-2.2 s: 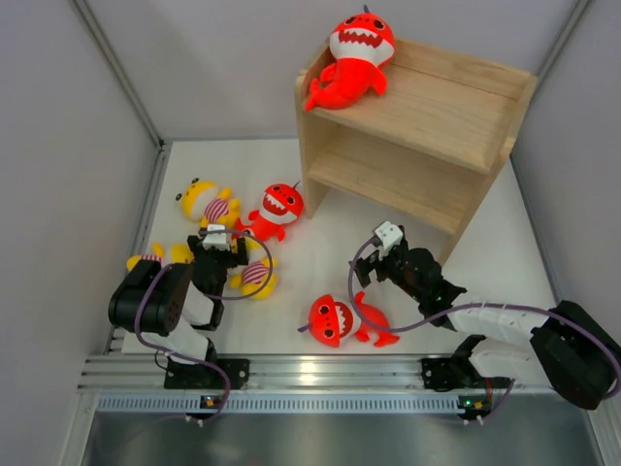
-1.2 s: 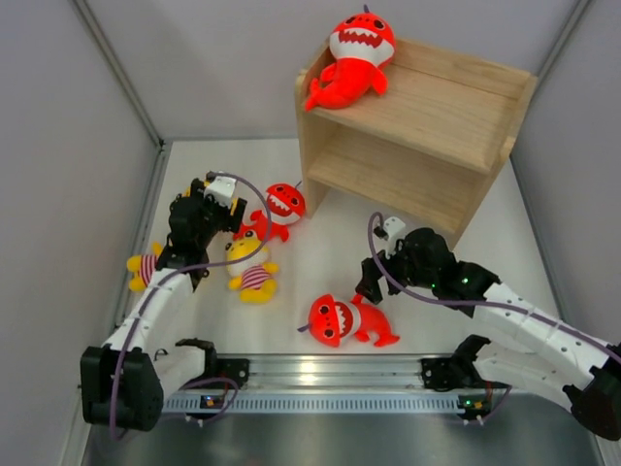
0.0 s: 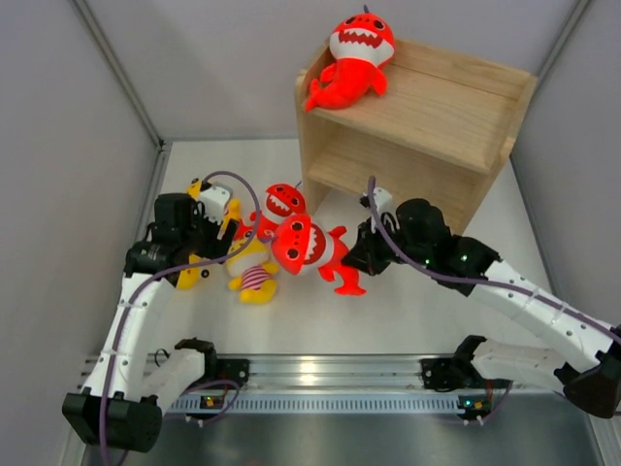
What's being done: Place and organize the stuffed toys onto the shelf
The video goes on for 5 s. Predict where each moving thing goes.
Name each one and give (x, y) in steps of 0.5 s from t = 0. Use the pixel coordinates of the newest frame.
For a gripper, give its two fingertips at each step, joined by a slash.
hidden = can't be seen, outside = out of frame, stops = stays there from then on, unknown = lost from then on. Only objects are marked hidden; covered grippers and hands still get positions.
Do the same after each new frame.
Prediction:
red shark plush: (314, 251) (349, 181) (394, 116) (421, 76) (420, 76) (421, 77) (418, 76) (415, 76) (416, 76) (418, 77) (421, 79)
robot's left gripper: (199, 230)/(228, 245) (199, 229)/(229, 243) (202, 231)/(231, 245) (202, 231)/(231, 246) (202, 231)/(231, 246) (202, 232)/(231, 246) (203, 232)/(232, 246) (202, 231)/(231, 246) (204, 232)/(232, 247) (235, 208)/(260, 224) (270, 195)/(281, 201)
robot's right gripper: (343, 260)/(344, 260) (384, 128)/(385, 128) (436, 98)/(444, 103) (430, 91)/(447, 103) (388, 94)/(402, 101) (404, 93)/(438, 87) (391, 141)/(417, 130) (397, 127)/(398, 127) (371, 121)/(388, 118) (375, 131)/(412, 122) (381, 140)/(419, 126)

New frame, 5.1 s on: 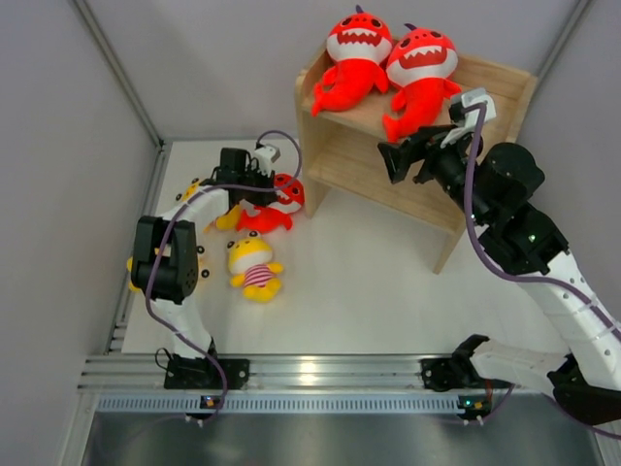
red shark plush: (274, 205) (247, 187) (235, 193) (240, 200) (241, 200) (241, 200) (258, 209) (334, 150) (421, 117) (491, 93) (469, 100)
robot's left gripper: (275, 198)/(277, 199) (243, 181)/(243, 181) (228, 186)/(228, 186) (237, 200)/(237, 200) (237, 195)/(237, 195) (238, 193)/(238, 193) (218, 190)/(245, 198) (155, 154)/(200, 162) (170, 161)/(213, 171) (176, 166)/(217, 178) (179, 167)/(220, 179)
robot's right gripper: (380, 142)/(419, 128) (354, 171)/(385, 136) (254, 267)/(244, 242) (230, 243)/(216, 231) (242, 243)/(225, 233) (236, 221)/(229, 214) (251, 223)/(250, 222) (338, 157)/(339, 154) (465, 86)/(468, 83) (468, 101)/(469, 98) (451, 115)/(453, 111)

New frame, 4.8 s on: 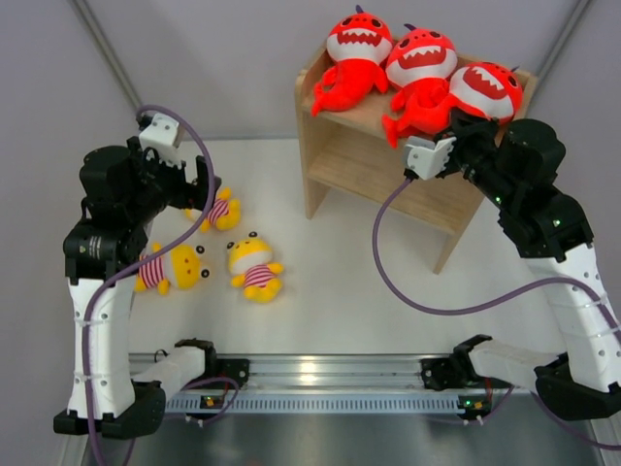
red shark plush: (469, 100) (471, 99) (472, 100) (472, 100) (472, 100) (477, 103) stops
yellow plush with striped shirt: (255, 268) (255, 268) (255, 268) (255, 268) (255, 268) (255, 268) (256, 268) (257, 266) (252, 252) stops
robot's left gripper: (178, 167)/(219, 179) (181, 167)/(221, 179) (181, 166)/(222, 179) (186, 166)/(225, 179) (186, 172)/(225, 185) (186, 172)/(225, 185) (203, 211)/(234, 225) (238, 241)/(256, 255) (243, 242)/(243, 242) (237, 232)/(237, 232) (240, 236)/(240, 236)
robot's right gripper: (450, 113)/(451, 110) (451, 132)/(469, 94) (442, 151)/(467, 103) (437, 148)/(483, 99) (441, 106)/(467, 100) (476, 103)/(508, 103) (466, 104)/(510, 97) (446, 124)/(488, 108) (374, 167)/(403, 134) (290, 276)/(286, 238) (277, 290)/(266, 255)

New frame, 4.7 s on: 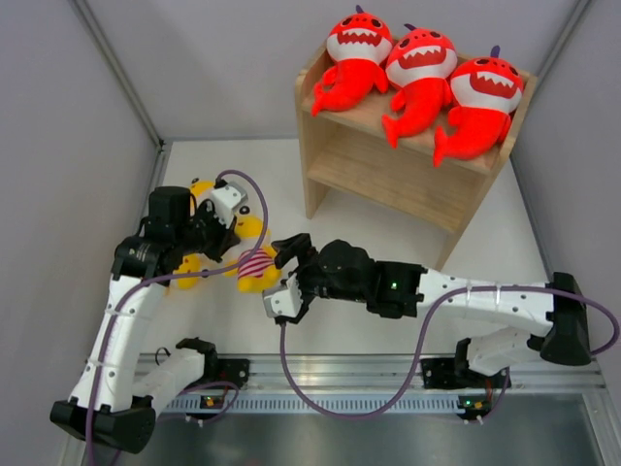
yellow plush with striped shirt: (250, 250) (250, 245) (271, 227) (323, 185) (352, 161) (356, 155) stops
yellow plush with striped shirt: (210, 205) (210, 205) (210, 205) (210, 205) (210, 205) (210, 205) (210, 205) (212, 204) (222, 216) (233, 236) (254, 243)
robot's left gripper: (238, 239)/(238, 239) (241, 235)/(241, 235) (225, 220)/(249, 240) (183, 205)/(221, 223) (184, 210)/(220, 228) (187, 216)/(220, 234) (179, 198)/(209, 208) (190, 191)/(214, 195) (216, 211)/(216, 211) (228, 213)/(228, 213) (226, 214)/(226, 214)
robot's right gripper: (281, 281)/(272, 245) (266, 279)/(262, 260) (269, 262)/(269, 260) (313, 226)/(313, 225) (346, 178)/(347, 176) (343, 174)/(355, 155) (331, 189)/(348, 160) (327, 197)/(344, 166) (312, 233)/(327, 193) (271, 273)/(275, 231) (239, 259)/(239, 257)

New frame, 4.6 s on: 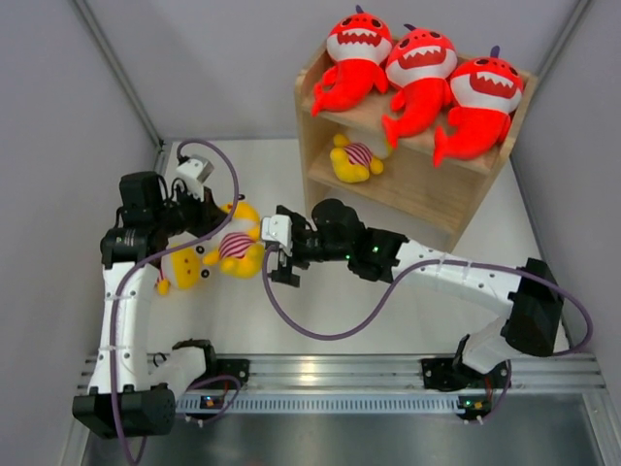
yellow plush with striped shirt: (235, 239) (259, 244) (282, 248) (336, 222) (386, 191) (395, 181) (401, 174) stops
yellow plush with striped shirt: (168, 267) (168, 267) (168, 267) (168, 267) (168, 267) (168, 267) (168, 267) (168, 267) (168, 267) (175, 256) (188, 228)
robot's left gripper: (229, 216)/(229, 216) (225, 213)/(226, 213) (205, 209)/(236, 219) (194, 206)/(228, 217) (193, 203)/(227, 214) (195, 203)/(229, 215) (195, 203)/(229, 215) (188, 215)/(221, 225) (169, 245)/(199, 258) (185, 257)/(187, 258) (191, 197)/(194, 197)
robot's right gripper: (264, 276)/(266, 234) (241, 257)/(242, 255) (282, 257)/(283, 255) (343, 241)/(344, 239) (388, 202)/(389, 201) (397, 199)/(398, 198) (400, 191)/(401, 190) (390, 203)/(416, 184) (381, 211)/(413, 186) (370, 222)/(400, 191) (305, 257)/(321, 212)

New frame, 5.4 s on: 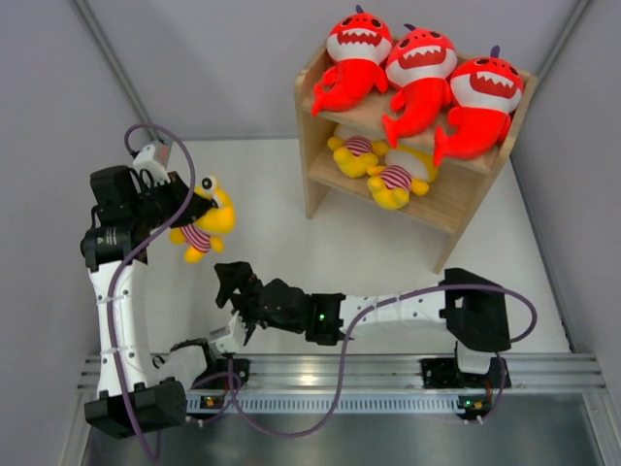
yellow plush with striped shirt: (205, 219) (209, 220) (208, 220) (235, 224) (316, 235) (372, 227) (385, 229) (387, 236) (400, 236) (415, 230) (418, 224)
robot's left gripper: (209, 203)/(211, 203) (212, 204)/(215, 204) (213, 204)/(216, 204) (197, 206)/(226, 202) (177, 192)/(211, 193) (245, 207)/(266, 225) (310, 197)/(319, 234) (330, 195)/(329, 237) (371, 219)/(363, 250) (382, 230)/(381, 231) (382, 220)/(381, 221)
robot's right gripper: (229, 295)/(214, 268) (198, 265)/(184, 245) (197, 241)/(191, 235) (225, 242)/(224, 240) (297, 252)/(298, 249) (353, 223)/(353, 220) (371, 236)/(372, 233) (367, 249)/(367, 246) (372, 245)/(372, 243) (378, 253)/(390, 218) (404, 239)/(427, 206)

